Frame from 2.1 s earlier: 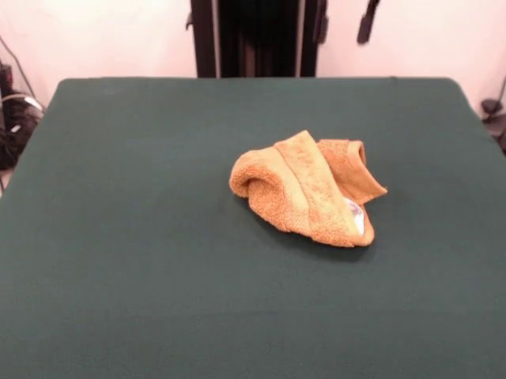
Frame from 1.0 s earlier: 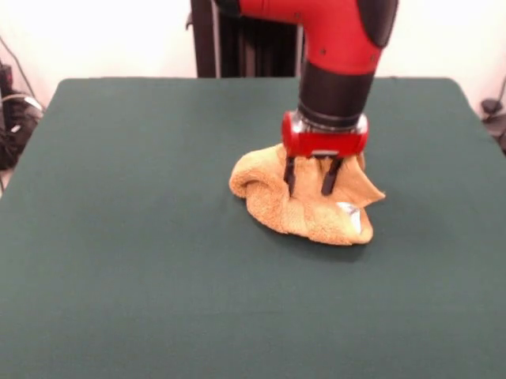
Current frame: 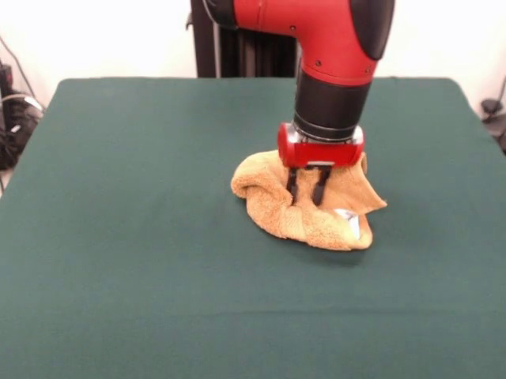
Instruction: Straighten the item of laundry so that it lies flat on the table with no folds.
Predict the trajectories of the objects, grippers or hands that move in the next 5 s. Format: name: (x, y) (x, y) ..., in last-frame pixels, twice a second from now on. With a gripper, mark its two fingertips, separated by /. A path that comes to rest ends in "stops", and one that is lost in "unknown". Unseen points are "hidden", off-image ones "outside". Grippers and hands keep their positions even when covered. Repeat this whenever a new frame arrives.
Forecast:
orange towel: (309, 197) (308, 199) (310, 197) (319, 182) (331, 144) (336, 85) (310, 119) (261, 212) stops
gripper: (315, 205)/(293, 204) (298, 206)/(298, 206) (301, 201)/(301, 201) (312, 147)/(312, 147) (311, 61)/(311, 61) outside outside outside outside (320, 34)/(283, 29) (309, 100)/(275, 95)

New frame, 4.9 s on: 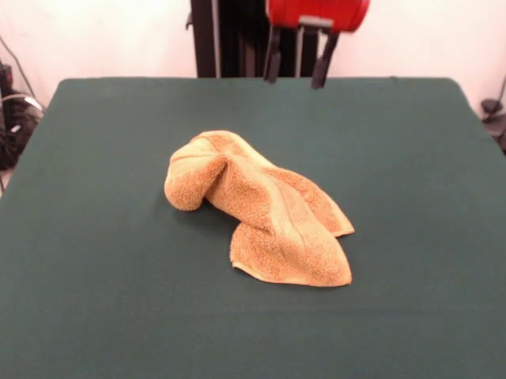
orange towel: (261, 212) (261, 212) (261, 212) (261, 212) (262, 212) (264, 213) (268, 216) (269, 216) (334, 174) (403, 129) (414, 163)
gripper: (311, 92)/(277, 88) (287, 147)/(255, 143) (285, 169)/(255, 166) (292, 177)/(264, 175) (297, 190)/(270, 189) (297, 193)/(270, 192) (291, 194)/(291, 194) (293, 188)/(293, 188) (362, 114)/(361, 114) (436, 52)/(436, 52) (430, 53)/(398, 51)

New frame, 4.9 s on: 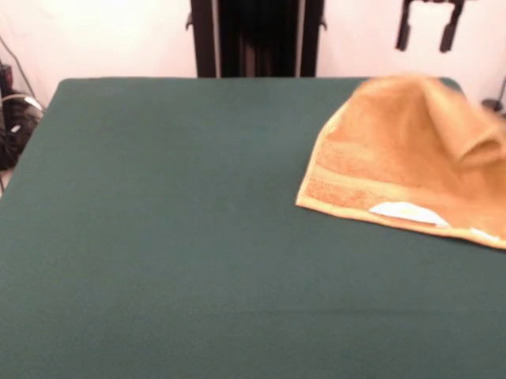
orange towel: (415, 162) (412, 168) stops
gripper: (439, 52)/(409, 50) (416, 58)/(385, 56) (420, 67)/(388, 65) (420, 105)/(387, 102) (399, 164)/(365, 160) (363, 204)/(331, 198) (331, 209)/(302, 203) (319, 211)/(291, 205) (319, 211)/(290, 205) (317, 210)/(298, 206) (313, 209)/(313, 209)

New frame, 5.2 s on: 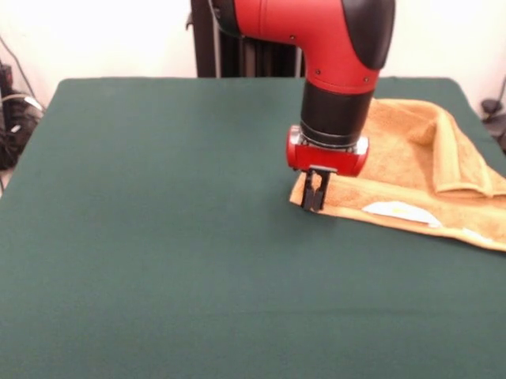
orange towel: (408, 171) (409, 171) (410, 171) (409, 172) (408, 174) (408, 174) (408, 174) (408, 173) (412, 170) (417, 167) (419, 166)
gripper: (313, 209)/(313, 209) (320, 212)/(298, 207) (322, 213)/(294, 206) (320, 218)/(292, 212) (312, 223)/(311, 223) (311, 223)/(311, 223) (314, 225)/(292, 219) (318, 222)/(291, 214) (324, 203)/(297, 195) (328, 184)/(302, 177) (330, 184)/(305, 177)

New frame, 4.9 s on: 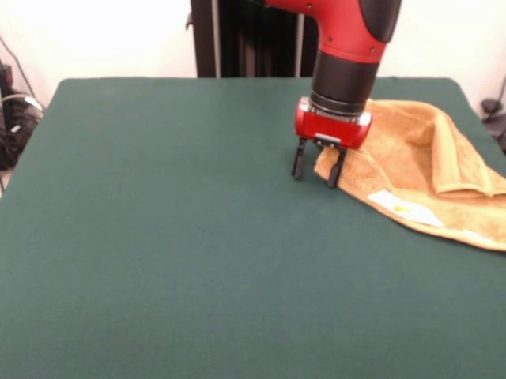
orange towel: (417, 167) (423, 163) (420, 165) (413, 168) (413, 168) (410, 169) (410, 169) (410, 169) (410, 169) (402, 171) (345, 186)
gripper: (329, 185)/(303, 177) (353, 164)/(327, 157) (380, 137)/(352, 131) (360, 134)/(360, 134) (353, 143)/(353, 143) (343, 179)/(320, 173) (344, 180)/(318, 174) (339, 180)/(338, 180) (338, 180)/(338, 180) (330, 168)/(330, 168) (280, 141)/(280, 141)

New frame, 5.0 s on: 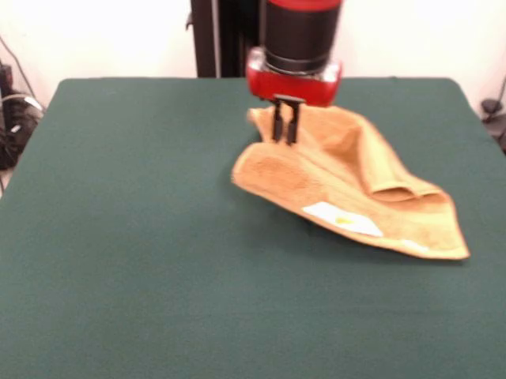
orange towel: (345, 186) (273, 197) (249, 247) (217, 276) stops
gripper: (279, 141)/(279, 141) (220, 150)/(220, 150) (211, 212)/(207, 211) (242, 246)/(203, 241) (250, 252)/(211, 248) (253, 231)/(213, 227) (292, 205)/(252, 203) (287, 228)/(249, 226) (288, 246)/(254, 244) (278, 252)/(255, 250) (269, 252)/(269, 252)

